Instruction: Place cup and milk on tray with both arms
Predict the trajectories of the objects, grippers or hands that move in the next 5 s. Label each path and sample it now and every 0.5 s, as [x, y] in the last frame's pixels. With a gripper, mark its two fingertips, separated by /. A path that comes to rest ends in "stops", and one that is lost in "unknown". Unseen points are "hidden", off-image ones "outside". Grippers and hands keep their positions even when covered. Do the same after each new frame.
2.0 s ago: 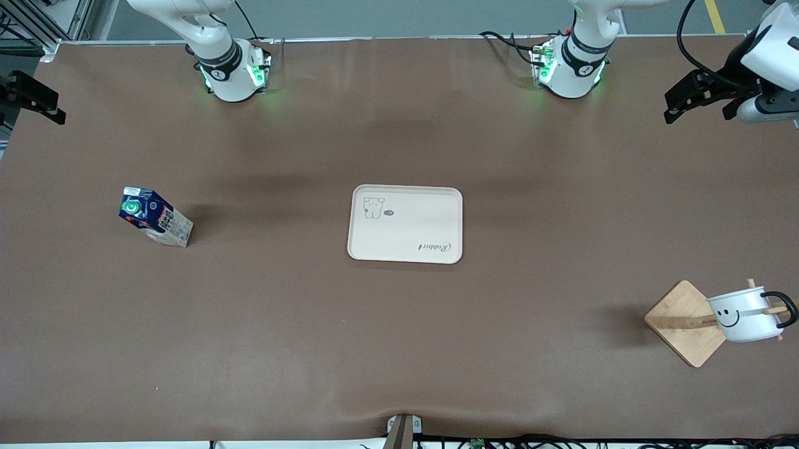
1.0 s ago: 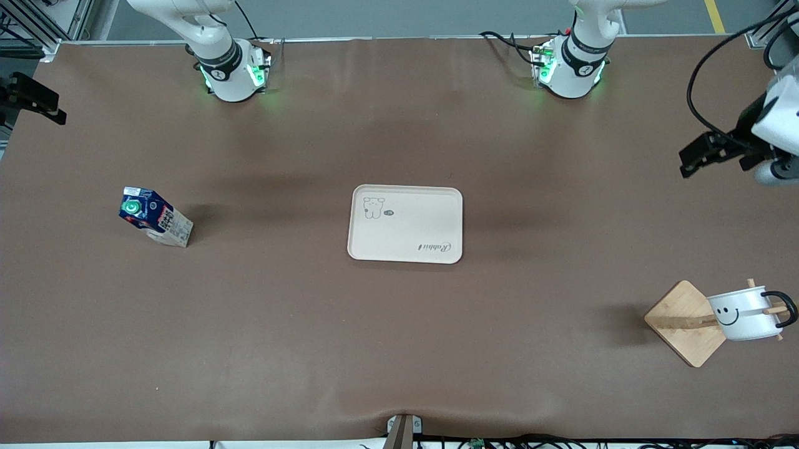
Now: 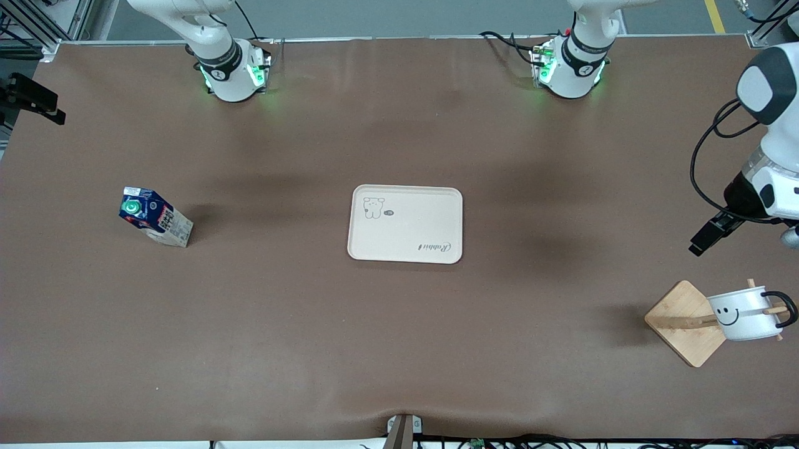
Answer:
white smiley mug: [747, 313] [747, 313] [747, 313] [747, 313] [747, 313] [748, 314] [750, 317] [744, 321] [728, 303] [637, 266] hidden
robot's left gripper: [696, 253]/[725, 230] [704, 278]/[731, 256] [693, 301]/[721, 283] [696, 305]/[725, 291] [700, 311]/[725, 298] [715, 315]/[736, 305] [717, 315]/[721, 313] [711, 318]/[715, 317] [694, 299]/[698, 298] [609, 259]/[613, 257] [510, 222]/[513, 221]
robot's right gripper: [5, 120]/[62, 119] [5, 119]/[61, 119] [4, 120]/[60, 120] [4, 120]/[60, 120] [4, 121]/[61, 121] [4, 121]/[60, 121] [6, 123]/[61, 123] [17, 140]/[71, 139] [36, 171]/[84, 173] [44, 168]/[90, 173] [67, 191]/[110, 197]

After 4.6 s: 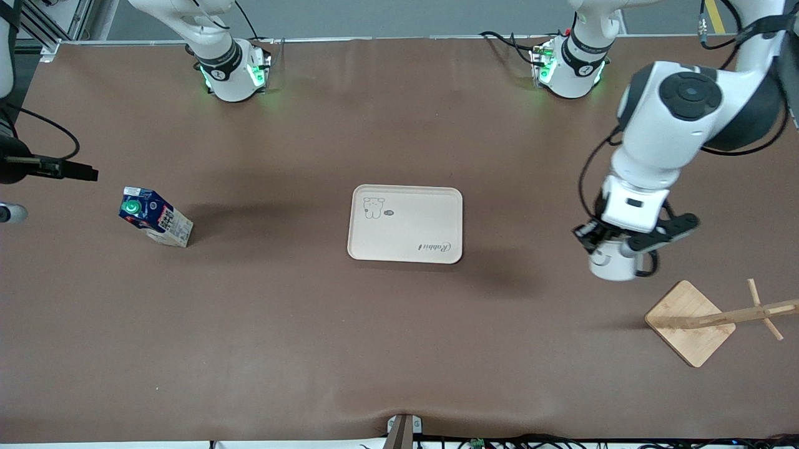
white smiley mug: [618, 258] hidden hidden hidden hidden hidden hidden hidden [443, 206] stops
blue and white milk carton: [156, 217] [156, 217] [156, 217] [156, 217] [156, 217] [156, 217] [156, 217] [157, 216] [166, 212] [204, 210] [272, 210]
robot's left gripper: [589, 251]/[593, 249] [495, 218]/[498, 217] [435, 199]/[438, 198] [423, 189]/[426, 187] [425, 200]/[428, 199] [418, 199]/[421, 198] [414, 208]/[434, 203] [433, 223]/[468, 213] [549, 252]/[593, 239] [660, 229]/[712, 215] [682, 199]/[740, 185]
robot's right gripper: [49, 169]/[94, 176] [69, 192]/[112, 198] [92, 198]/[132, 202] [106, 201]/[144, 204] [114, 199]/[150, 202] [116, 198]/[152, 201] [121, 201]/[156, 205] [129, 204]/[156, 206] [132, 200]/[156, 203] [170, 196]/[197, 198] [257, 197]/[285, 199]

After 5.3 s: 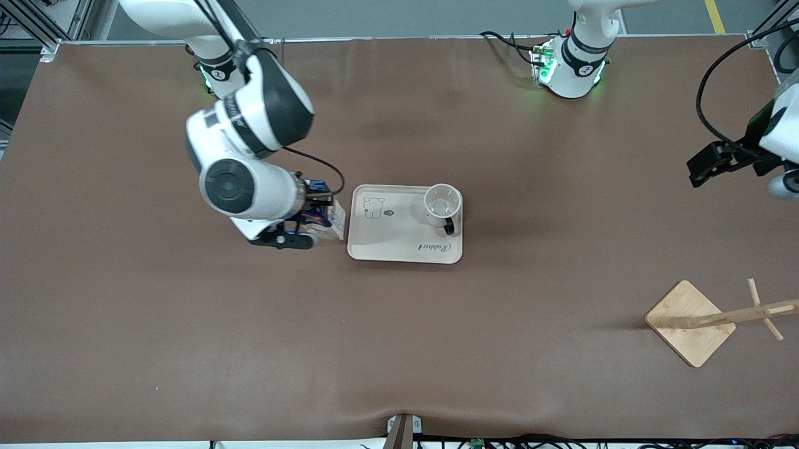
blue and white milk carton: [320, 211] [358, 208] [368, 206] stops
robot's left gripper: [696, 181]/[754, 171] [688, 157]/[744, 149] [677, 147]/[732, 142] [679, 147]/[733, 143] [675, 146]/[729, 143] [664, 146]/[717, 141] [664, 144]/[717, 140] [663, 144]/[717, 140] [660, 143]/[713, 139] [652, 140]/[705, 137] [652, 137]/[706, 134]
robot's right gripper: [301, 198]/[328, 200] [348, 194]/[374, 195] [356, 196]/[381, 197] [352, 198]/[388, 200] [353, 198]/[389, 200] [353, 198]/[389, 200] [353, 203]/[391, 205] [329, 220]/[368, 225] [213, 208]/[256, 222] [80, 154]/[128, 160] [4, 127]/[55, 133]

